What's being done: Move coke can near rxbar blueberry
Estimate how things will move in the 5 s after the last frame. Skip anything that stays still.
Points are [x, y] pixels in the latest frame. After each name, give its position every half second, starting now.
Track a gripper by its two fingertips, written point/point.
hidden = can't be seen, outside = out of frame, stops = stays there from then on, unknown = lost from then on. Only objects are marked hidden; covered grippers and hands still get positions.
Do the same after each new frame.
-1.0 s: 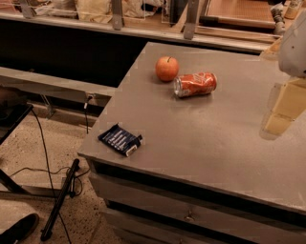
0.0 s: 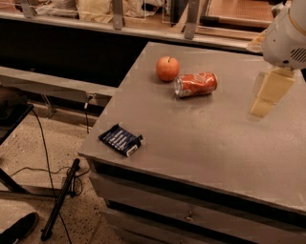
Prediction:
red coke can: [196, 85] [196, 85] [196, 85] [196, 85] [196, 85] [195, 85] [195, 83] [197, 82] [204, 83] [199, 96] [185, 109]
robot gripper with yellow fingers: [254, 119]/[248, 48] [239, 110]/[232, 43] [224, 105]/[215, 44] [210, 103]/[202, 47] [205, 104]/[199, 54] [202, 102]/[198, 65] [200, 98]/[198, 72] [203, 97]/[201, 74] [211, 100]/[208, 73] [209, 114]/[205, 83] [196, 126]/[191, 94]

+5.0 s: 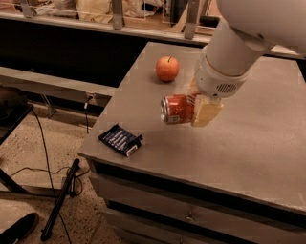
red coke can: [185, 109] [176, 110] [169, 112] [162, 115] [155, 118] [148, 122] [147, 118] [148, 111] [149, 101] [148, 108] [149, 103]
robot gripper with yellow fingers: [196, 126]/[191, 94] [187, 127]/[181, 95] [180, 129]/[174, 98] [173, 131]/[167, 101] [166, 134]/[161, 105] [160, 138]/[154, 109] [164, 148]/[154, 99] [172, 157]/[158, 87] [183, 159]/[169, 83] [199, 157]/[189, 82] [214, 153]/[208, 78]

